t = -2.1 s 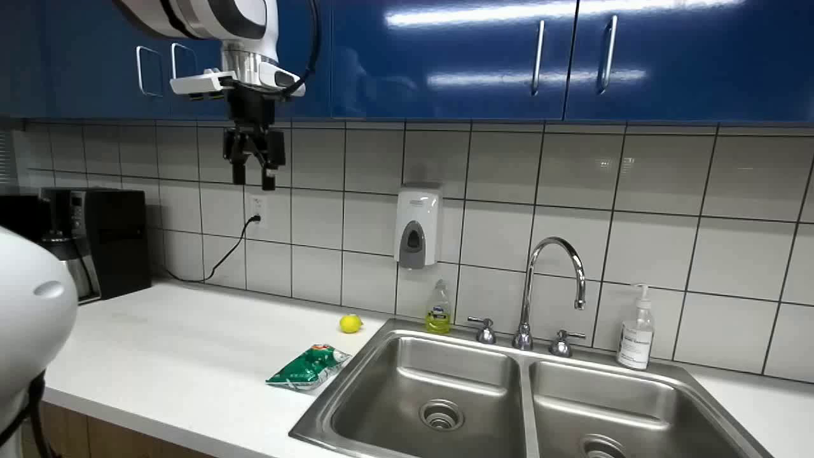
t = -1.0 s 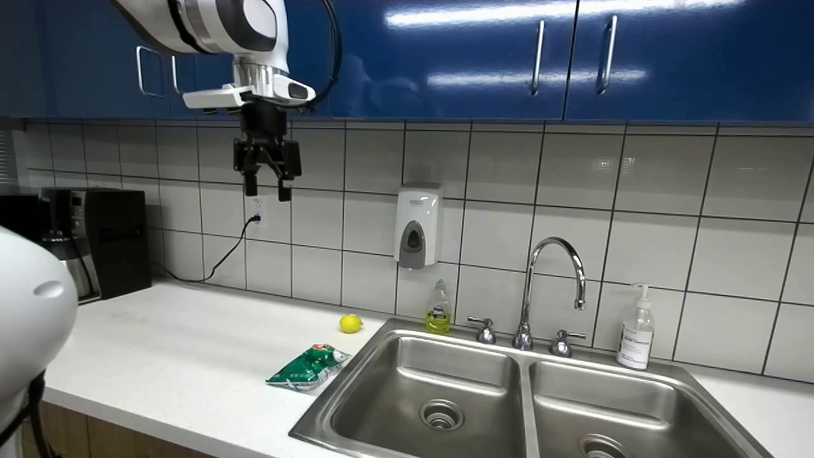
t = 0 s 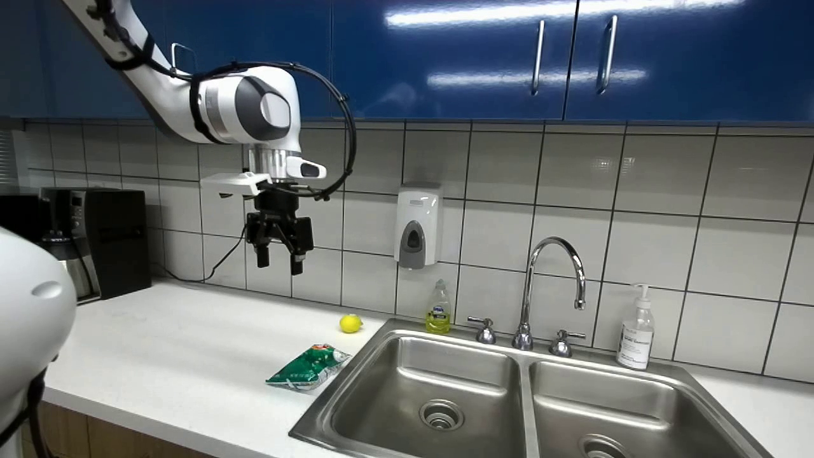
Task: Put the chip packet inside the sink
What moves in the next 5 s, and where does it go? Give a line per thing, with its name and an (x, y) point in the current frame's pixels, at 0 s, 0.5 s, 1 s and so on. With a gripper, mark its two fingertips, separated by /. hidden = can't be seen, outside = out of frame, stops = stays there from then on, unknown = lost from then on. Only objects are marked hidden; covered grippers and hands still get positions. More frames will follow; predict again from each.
gripper: (297, 273)/(264, 267) (298, 306)/(266, 298) (307, 324)/(274, 317) (317, 335)/(286, 328) (325, 346)/(295, 338) (328, 354)/(298, 346) (330, 361)/(300, 353) (326, 364)/(305, 358) (318, 364)/(313, 362) (318, 359)/(317, 359) (320, 349)/(320, 349)

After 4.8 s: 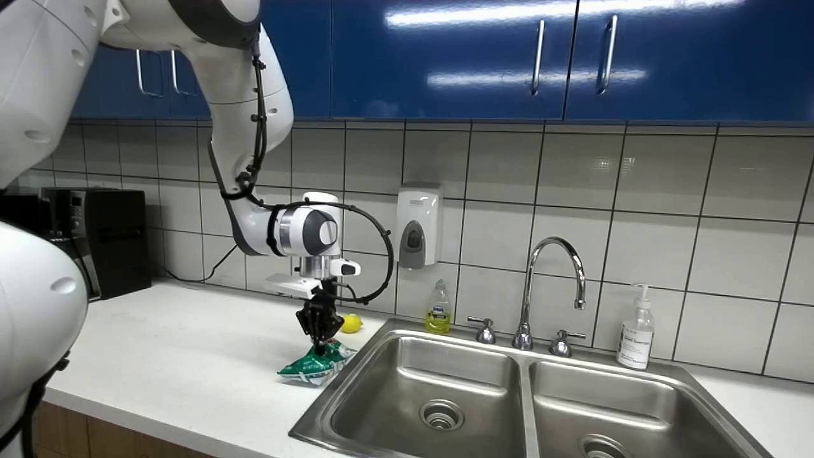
green chip packet: (318, 363) (319, 342) (325, 334) (341, 333) (368, 338) (396, 350) (414, 374) (419, 405) (422, 426) (423, 436) (424, 438)
gripper: (319, 355)/(319, 355) (321, 335)/(321, 335) (323, 322)/(323, 322) (340, 325)/(340, 325) (369, 330)/(369, 330) (398, 338)/(397, 337) (414, 367)/(414, 366) (418, 397)/(418, 397) (420, 420)/(420, 420) (423, 429)/(418, 425) (429, 420)/(411, 405)

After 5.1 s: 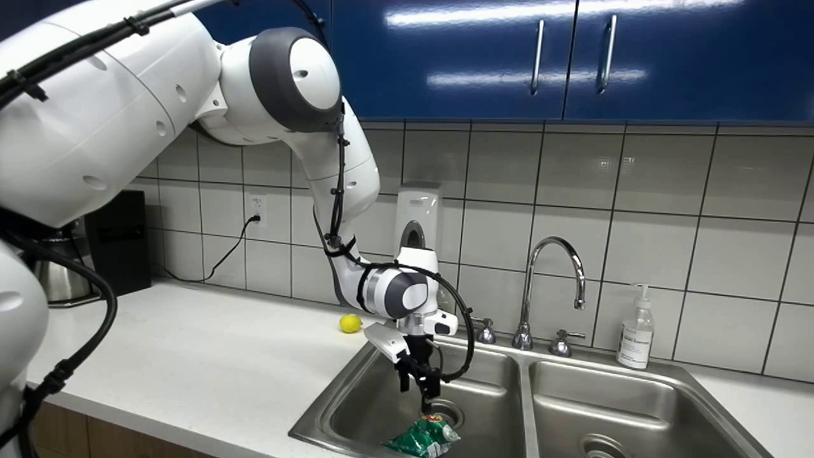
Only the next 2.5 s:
gripper: (426, 412)/(405, 395) (413, 385)/(386, 368) (411, 371)/(383, 354) (393, 363)/(363, 347) (364, 365)/(331, 348) (339, 365)/(303, 348)

